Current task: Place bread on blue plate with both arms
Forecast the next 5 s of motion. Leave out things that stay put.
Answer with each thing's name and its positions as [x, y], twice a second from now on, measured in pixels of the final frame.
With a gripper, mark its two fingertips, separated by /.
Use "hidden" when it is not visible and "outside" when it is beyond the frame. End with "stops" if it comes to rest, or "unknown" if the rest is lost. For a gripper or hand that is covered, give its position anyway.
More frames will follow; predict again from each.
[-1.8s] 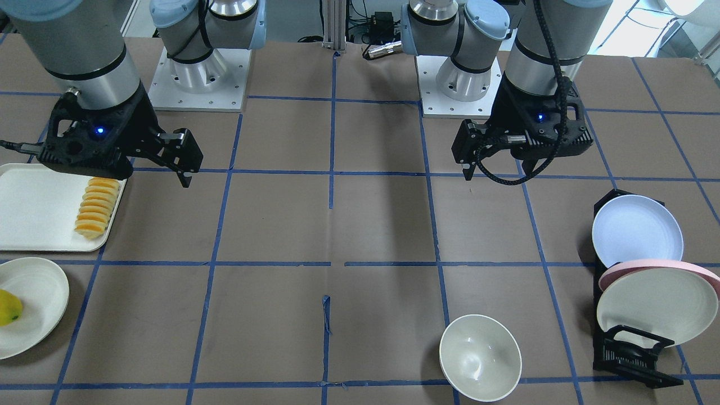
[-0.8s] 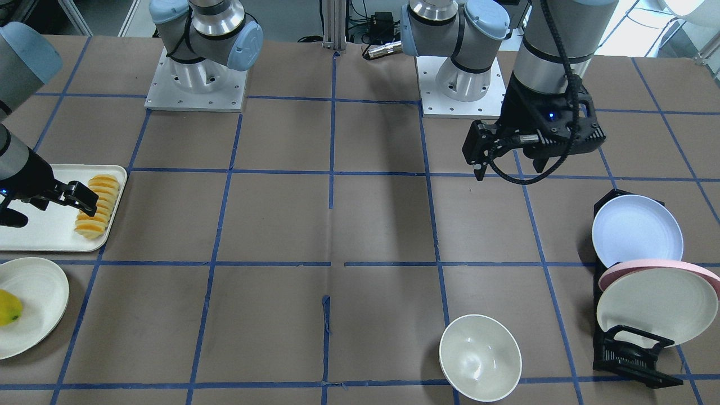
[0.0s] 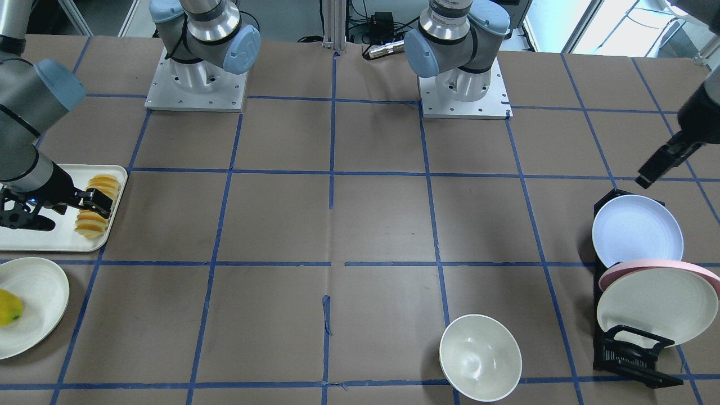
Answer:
sliced bread loaf: [97, 206] [97, 206] [97, 206] [94, 205] [92, 205] [91, 203] [89, 202] [86, 202] [81, 202] [69, 201] [60, 200]
blue plate: [637, 233] [637, 233] [637, 233] [637, 233] [637, 233] [642, 231] [645, 232] [647, 234] [649, 233] [647, 225] [626, 212]
robot's left gripper: [673, 159]/[638, 184] [717, 147]/[696, 176] outside/[711, 184] [712, 171]/[702, 198] [677, 195]/[670, 219] [673, 199]/[667, 221] [670, 207]/[666, 220] [669, 216]/[669, 217] [671, 216]/[671, 216] [673, 204]/[673, 204] [656, 179]/[656, 179]
robot's right gripper: [107, 215]/[67, 210] [104, 209]/[68, 205] [109, 208]/[79, 205] [102, 209]/[91, 208] [94, 208]/[90, 208] [92, 206]/[88, 206] [92, 205]/[88, 205] [88, 206]/[85, 205] [84, 206]/[80, 206] [71, 205]/[67, 205] [62, 204]/[58, 204]

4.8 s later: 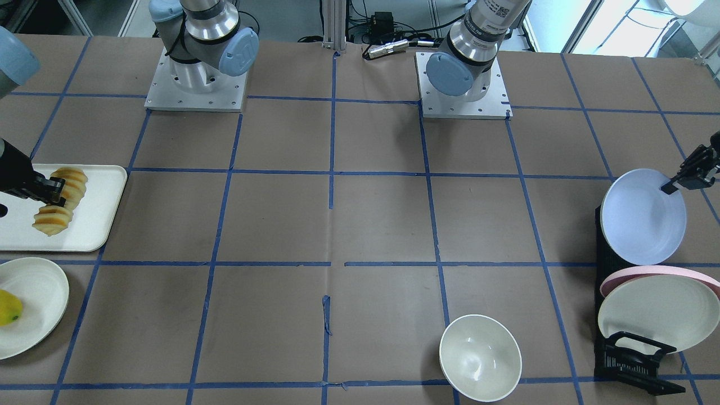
sliced bread loaf: [61, 200] [58, 199] [56, 198] [60, 203] [65, 207] [89, 215] [150, 229] [211, 242] [291, 261] [321, 270] [334, 277]
blue plate: [644, 217] [598, 204] [551, 193] [472, 220] [393, 247] [339, 267] [338, 270] stops
robot's left gripper: [664, 190]/[664, 190] [637, 167]/[637, 167] [581, 172]/[581, 172] [479, 211]/[479, 211] [394, 237]/[394, 237] [373, 248]/[373, 248] [384, 253]/[369, 262] [427, 239]/[388, 255] [472, 204]/[425, 216] [484, 178]/[433, 188] [490, 176]/[437, 182]
robot's right gripper: [63, 204]/[59, 203] [60, 203]/[56, 203] [57, 201]/[53, 201] [63, 201]/[58, 201] [64, 204]/[60, 203] [86, 219]/[81, 219] [128, 230]/[124, 230] [205, 244]/[201, 243] [293, 265]/[289, 264] [330, 270]/[326, 269] [346, 280]/[312, 275]

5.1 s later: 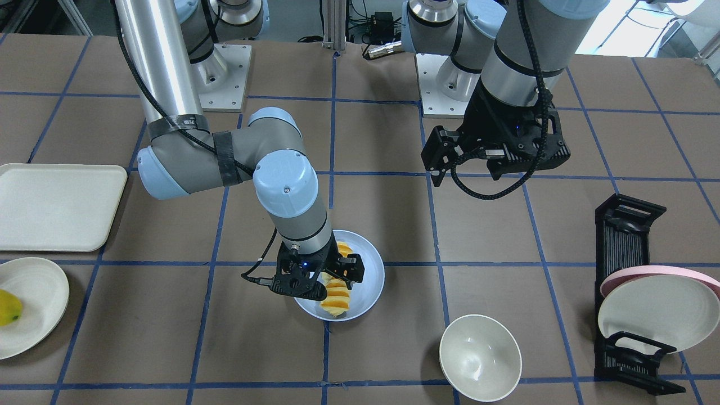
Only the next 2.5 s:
robot's right gripper: [346, 283]/[307, 277] [265, 268]/[213, 262] [197, 183]/[139, 178] stops

